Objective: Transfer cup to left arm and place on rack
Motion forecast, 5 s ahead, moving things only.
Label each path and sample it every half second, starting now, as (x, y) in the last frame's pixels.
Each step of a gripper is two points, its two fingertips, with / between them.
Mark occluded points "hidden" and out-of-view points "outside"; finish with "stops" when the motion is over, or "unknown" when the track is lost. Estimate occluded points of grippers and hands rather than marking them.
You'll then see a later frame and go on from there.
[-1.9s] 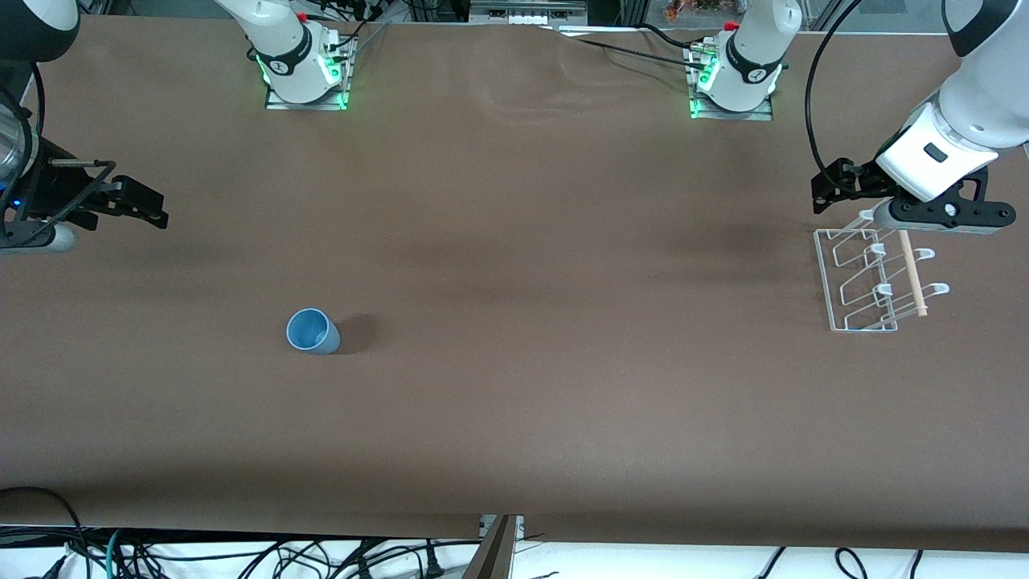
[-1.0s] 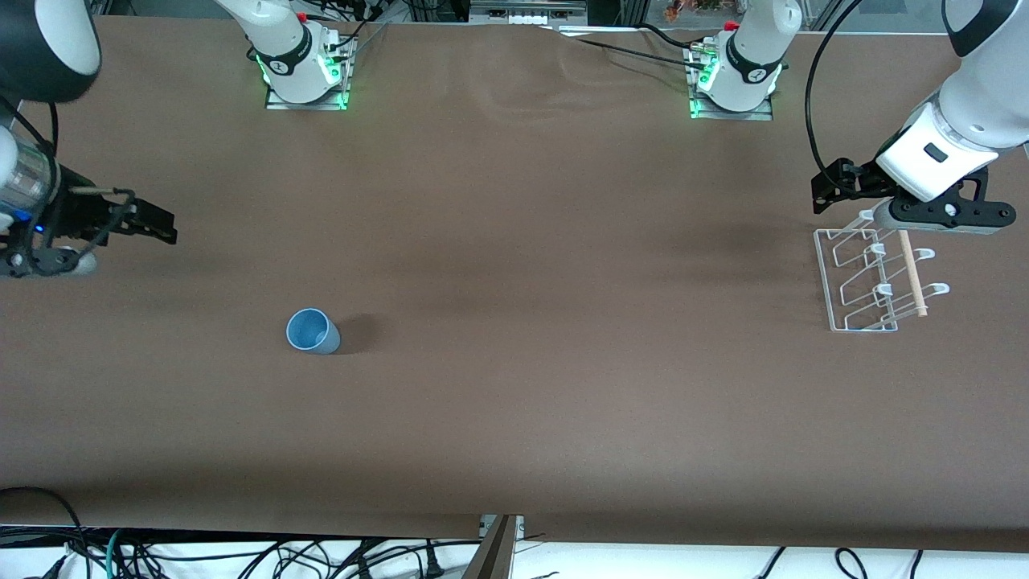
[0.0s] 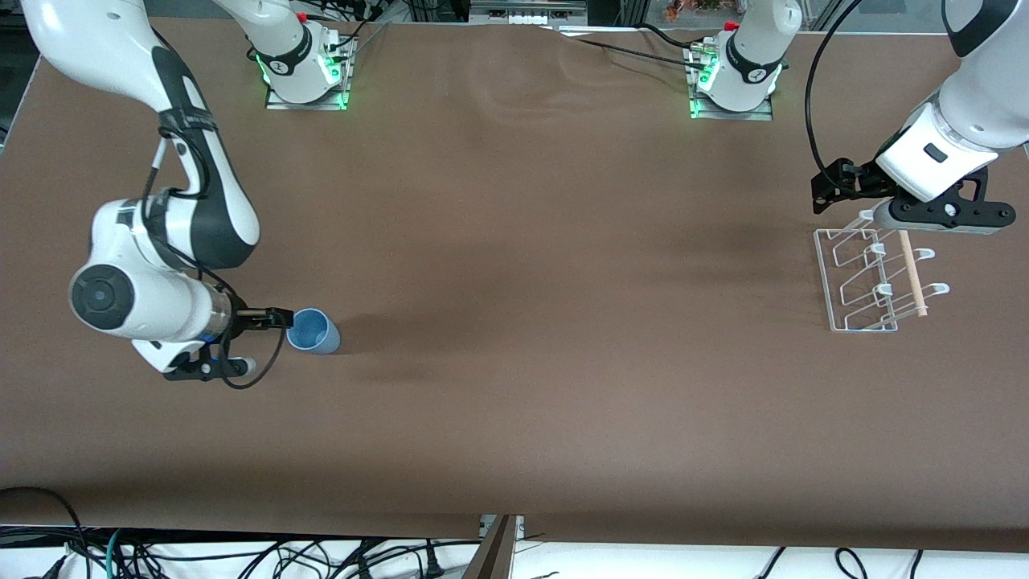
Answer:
blue plastic cup: (314, 331) (314, 331) (314, 331) (318, 327) (356, 335) (443, 321) (533, 300) (592, 275) (599, 271) (606, 266) (608, 265)
robot's left gripper: (816, 208)/(879, 212) (816, 208)/(879, 212) (816, 208)/(879, 212) (811, 207)/(874, 212) (807, 208)/(868, 213) (782, 206)/(838, 214) (745, 221)/(788, 249) (712, 236)/(738, 285) (663, 226)/(677, 285) (649, 239)/(663, 300) (621, 245)/(630, 304)
robot's right gripper: (237, 325)/(285, 322) (257, 330)/(302, 327) (269, 327)/(302, 325) (295, 327)/(296, 327) (336, 334)/(338, 334) (424, 314)/(425, 314) (513, 291)/(514, 292) (569, 264)/(570, 265) (585, 255)/(587, 256) stops

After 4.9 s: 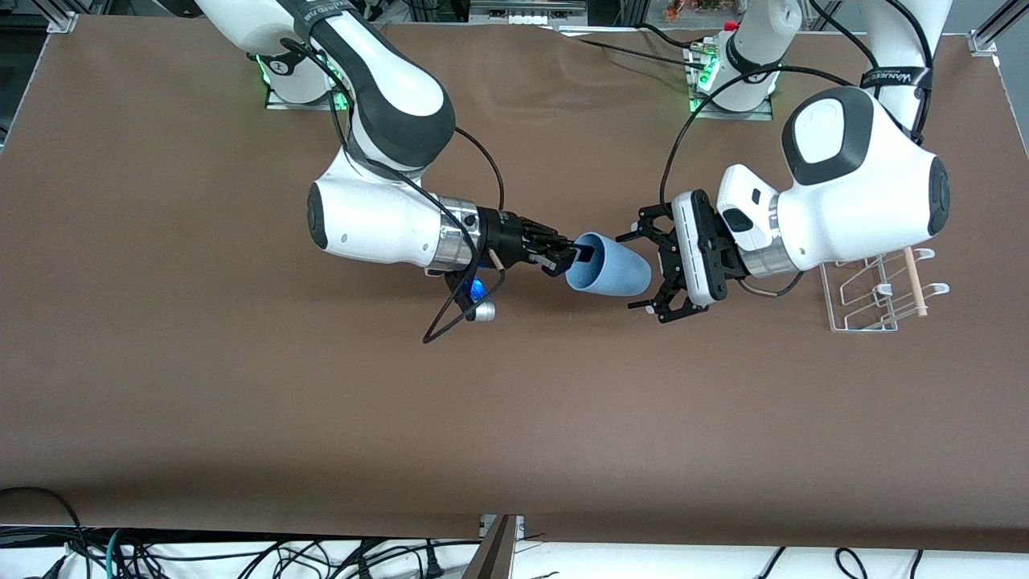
blue plastic cup: (608, 265) (608, 265) (608, 265) (663, 255) (720, 245) (780, 237) (852, 241) (924, 244) (917, 254) (906, 263) (901, 266)
robot's left gripper: (619, 242)/(630, 302) (618, 247)/(625, 301) (616, 250)/(621, 296) (623, 241)/(627, 287) (698, 227)/(704, 270) (803, 204)/(819, 244) (870, 201)/(898, 236) (914, 227)/(940, 262) (913, 242)/(937, 274) (901, 249)/(924, 280) (897, 253)/(919, 283)
robot's right gripper: (588, 252)/(589, 254) (588, 253)/(589, 254) (587, 252)/(590, 255) (554, 258)/(572, 280) (478, 267)/(503, 301) (392, 288)/(431, 306) (270, 312)/(321, 320) (157, 295)/(217, 297) (112, 235)/(179, 239) (89, 229)/(159, 229) (84, 229)/(153, 228)

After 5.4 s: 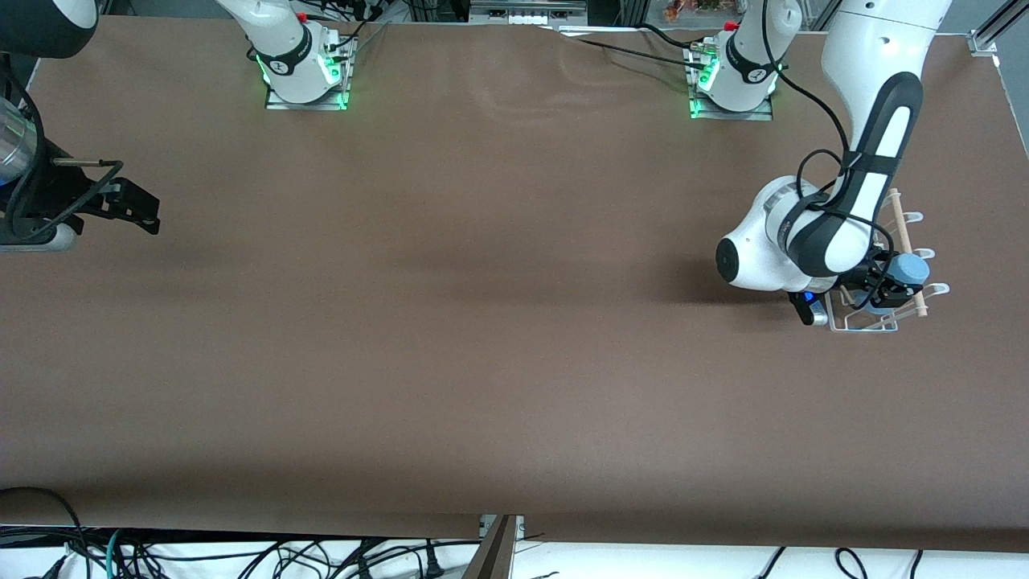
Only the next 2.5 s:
blue plastic cup: (897, 273) (858, 297) (857, 298) hidden (857, 298) (857, 298)
robot's left gripper: (897, 259)/(918, 288) (893, 255)/(921, 292) (873, 245)/(918, 274) (820, 241)/(875, 247) (831, 255)/(892, 254) (844, 235)/(907, 235)

